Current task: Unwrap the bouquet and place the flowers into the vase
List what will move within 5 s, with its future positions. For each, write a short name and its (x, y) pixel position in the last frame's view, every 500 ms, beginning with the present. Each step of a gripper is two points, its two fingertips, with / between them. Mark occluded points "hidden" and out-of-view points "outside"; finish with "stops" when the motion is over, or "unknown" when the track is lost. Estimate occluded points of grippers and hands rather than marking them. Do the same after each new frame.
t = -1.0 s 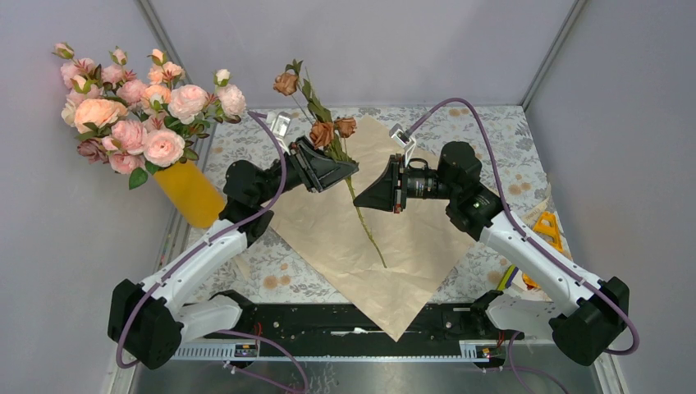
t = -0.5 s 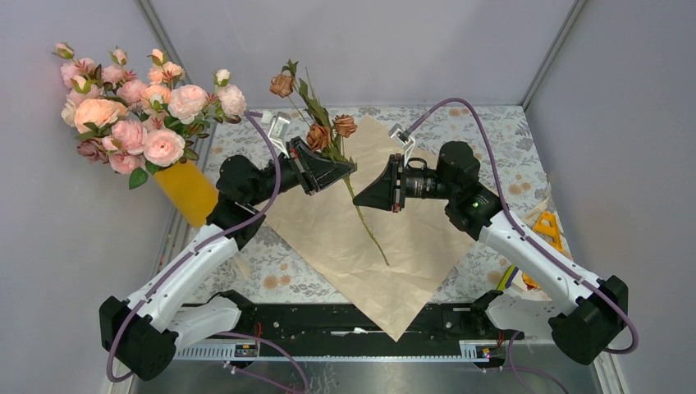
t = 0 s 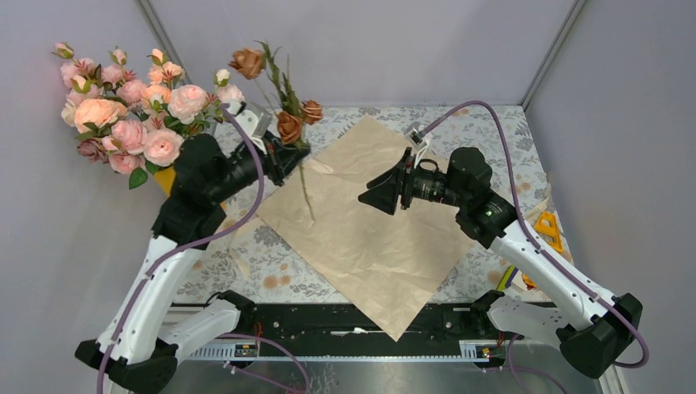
brown rose stem: (285, 113) (186, 92) (119, 92) (83, 96) (85, 96) (86, 96) (82, 97) (84, 98) (96, 106) (100, 117) (106, 121)
robot's left gripper: (308, 146)/(309, 147) (222, 125)/(224, 125) (143, 125)/(145, 125) (121, 107)/(123, 106) (123, 105)/(125, 105) (133, 113)/(135, 112) (115, 101)/(117, 101) (121, 103)/(122, 103) (135, 122)/(137, 121) (137, 134)/(139, 133) (144, 140)/(145, 140)
robot's right gripper: (358, 196)/(367, 185) (401, 170)/(419, 168) (416, 173)/(432, 175) (416, 173)/(431, 176) (415, 177)/(429, 179) (413, 177)/(425, 179) stops

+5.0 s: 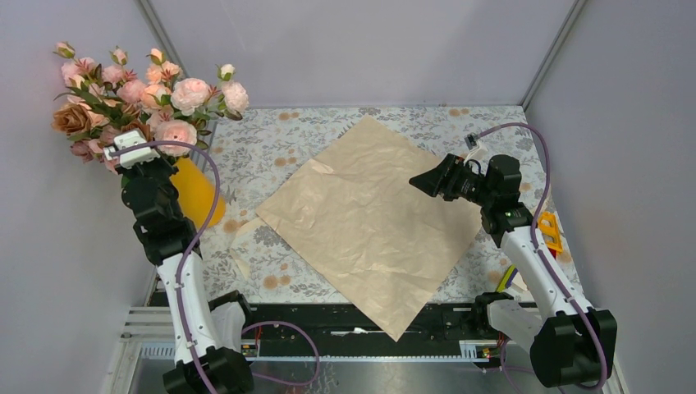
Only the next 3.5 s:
brown rose stem: (107, 122) (113, 129) (124, 143) stops
robot's left gripper: (144, 140)/(145, 140) (151, 148)/(152, 147) (153, 153)/(156, 151) (151, 158)/(161, 154) (141, 163)/(168, 152) (139, 173)/(179, 157) (160, 182)/(199, 168) (203, 192)/(239, 186)
robot's right gripper: (410, 179)/(421, 181) (410, 180)/(420, 182) (410, 179)/(420, 181) (410, 179)/(420, 181) (409, 182)/(419, 183) (410, 185)/(420, 186) (411, 188)/(421, 189) (429, 188)/(447, 191)

